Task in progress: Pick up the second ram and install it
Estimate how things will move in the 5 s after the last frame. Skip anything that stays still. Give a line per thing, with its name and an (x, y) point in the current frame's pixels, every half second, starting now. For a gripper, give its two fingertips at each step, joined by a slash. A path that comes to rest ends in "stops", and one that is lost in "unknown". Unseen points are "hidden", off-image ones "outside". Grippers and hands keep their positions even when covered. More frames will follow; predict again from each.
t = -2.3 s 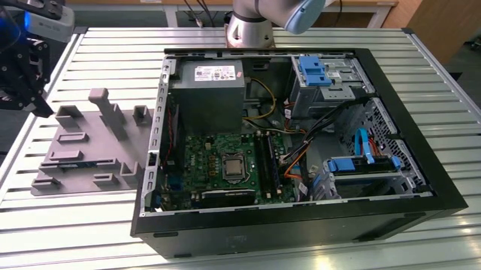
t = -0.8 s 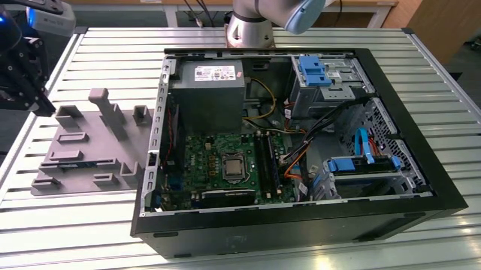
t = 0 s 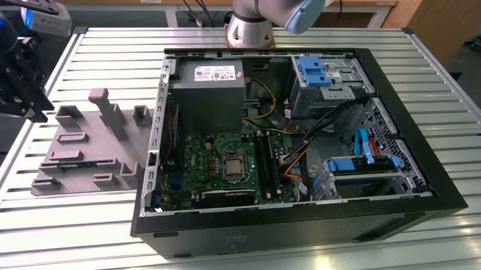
gripper: (47, 114)/(41, 124) (47, 115)/(41, 128) (48, 119)/(43, 132) (49, 120)/(43, 133) (49, 120)/(43, 133) (49, 121)/(44, 134) (50, 122)/(44, 135) (50, 122)/(45, 135) stops

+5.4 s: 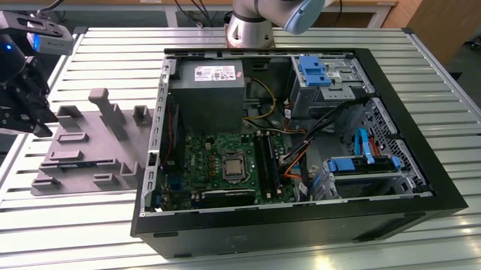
gripper: (52, 125)/(47, 138) (53, 125)/(48, 138) (53, 126)/(48, 139) (55, 129)/(50, 142) (56, 132)/(52, 145) (58, 136)/(54, 149) (60, 138)/(55, 151) (60, 139)/(56, 151) (62, 140)/(57, 153) (64, 142)/(59, 154) (66, 142)/(60, 158)

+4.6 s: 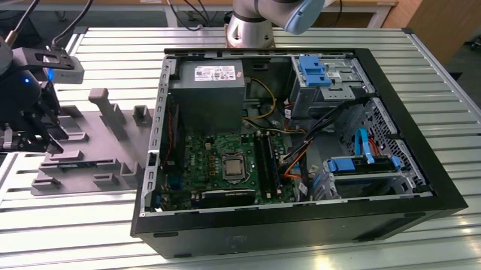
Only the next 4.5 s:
gripper: (64, 142)/(59, 155) (66, 142)/(60, 159) (67, 145)/(62, 161) (68, 145)/(62, 161) (69, 147)/(64, 163) (71, 150)/(66, 166) (72, 152)/(67, 168) (74, 155)/(69, 171) (76, 157)/(71, 172) (77, 158)/(72, 174)

